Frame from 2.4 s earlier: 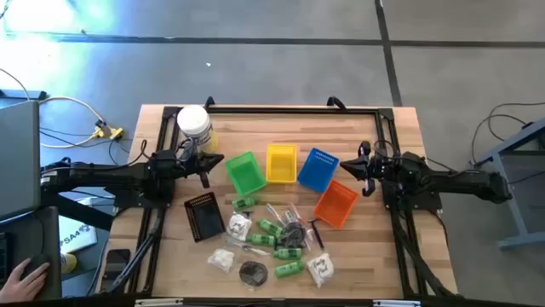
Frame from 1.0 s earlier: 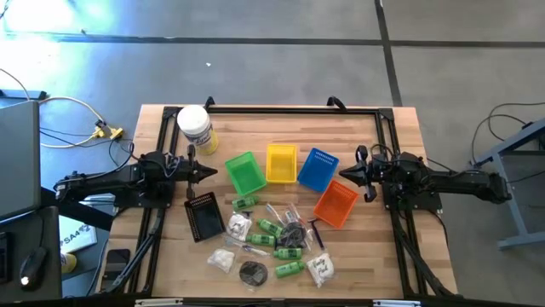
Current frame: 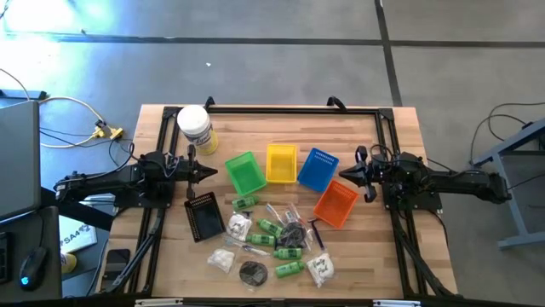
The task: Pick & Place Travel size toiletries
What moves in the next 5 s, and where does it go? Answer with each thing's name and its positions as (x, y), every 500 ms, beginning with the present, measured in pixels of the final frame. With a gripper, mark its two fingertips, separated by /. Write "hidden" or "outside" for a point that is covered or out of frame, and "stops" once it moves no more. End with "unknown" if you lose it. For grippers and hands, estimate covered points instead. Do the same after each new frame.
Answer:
robot's left gripper: (218, 173)/(218, 173) (218, 172)/(218, 172) (217, 171)/(217, 171) (217, 172)/(217, 172) (220, 165)/(220, 167) (246, 181)/(244, 189) (263, 215)/(260, 224) (263, 232)/(262, 241) (263, 236)/(262, 247) stops

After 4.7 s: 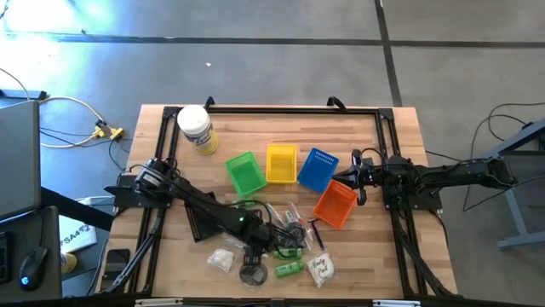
small green bottle: hidden hidden hidden (252, 206) (234, 192) (233, 165) (259, 129) (289, 132) hidden hidden hidden
robot's left gripper: (261, 234)/(260, 249) (261, 238)/(260, 246) (266, 236)/(264, 244) (260, 202)/(258, 210) (233, 191)/(232, 200) (233, 162)/(234, 170) (258, 109)/(259, 119) (292, 134)/(287, 140) (287, 162)/(280, 165) (286, 165)/(279, 167) (281, 161)/(274, 163)

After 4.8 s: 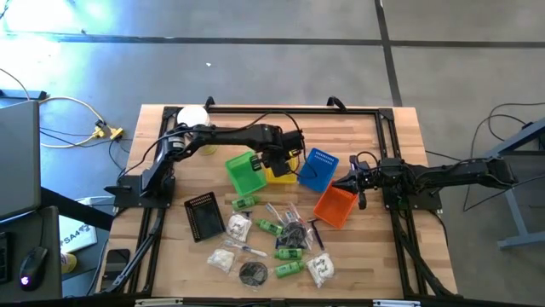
robot's left gripper: (282, 161)/(275, 163) (282, 162)/(274, 165) (285, 155)/(274, 161) (250, 156)/(250, 157) (242, 173)/(242, 173) (228, 169)/(228, 169) (219, 170)/(219, 170) (222, 174)/(222, 174) (222, 170)/(222, 170) stops
robot's right gripper: (332, 184)/(332, 184) (332, 184)/(332, 184) (332, 184)/(332, 184) (332, 184)/(332, 184) (332, 186)/(332, 186) (332, 185)/(332, 185) (332, 185)/(332, 185) (332, 186)/(332, 186) (333, 179)/(333, 179) (333, 178)/(333, 178) (318, 184)/(318, 184)

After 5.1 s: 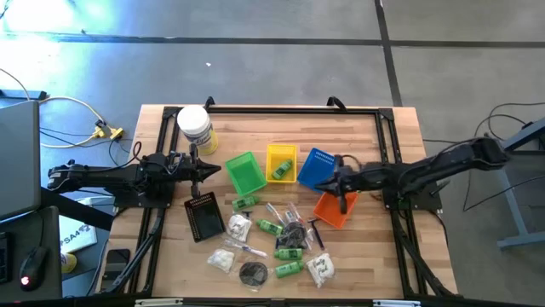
toothbrush in clear wrapper: (279, 218) (279, 218) (280, 218) (280, 218) (280, 217) (278, 213) (275, 208) (294, 192) (325, 185) (334, 186) (317, 180)
robot's right gripper: (312, 187)/(312, 187) (282, 202)/(282, 201) (266, 213)/(270, 200) (270, 213)/(274, 201) (270, 216)/(274, 204) (268, 210)/(269, 208) (263, 202)/(263, 200) (280, 183)/(280, 180) (331, 174)/(331, 171) (336, 177)/(335, 174) (314, 173)/(314, 170)

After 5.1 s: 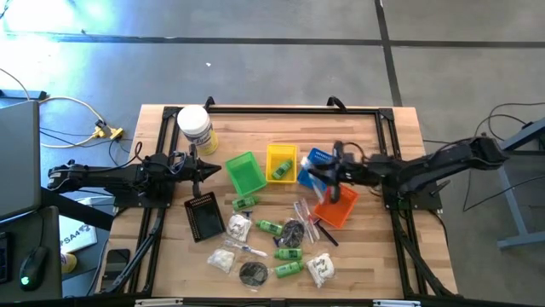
toothbrush in clear wrapper: (313, 179) (268, 167) (247, 170) stops
robot's left gripper: (222, 168)/(222, 168) (221, 174)/(221, 174) (220, 178)/(220, 178) stops
robot's right gripper: (305, 168)/(306, 165) (256, 160)/(257, 158) (230, 159)/(231, 157) (235, 160)/(237, 158) (236, 159)/(238, 157) (231, 166)/(232, 163) (235, 167)/(236, 164) (235, 169)/(236, 165) (233, 168)/(235, 161) (236, 170)/(238, 162) (243, 177)/(246, 168)

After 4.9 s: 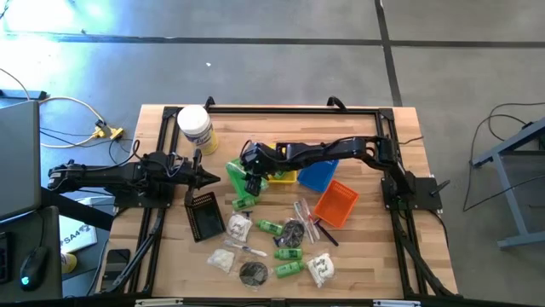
robot's right gripper: (243, 177)/(245, 170) (240, 178)/(245, 166) (241, 178)/(244, 169) (242, 173)/(243, 172) (243, 171)/(244, 170) (253, 173)/(254, 172) (247, 175)/(249, 170) (242, 172)/(245, 162) (256, 162)/(256, 162) (312, 161)/(312, 160) (324, 175)/(324, 174)

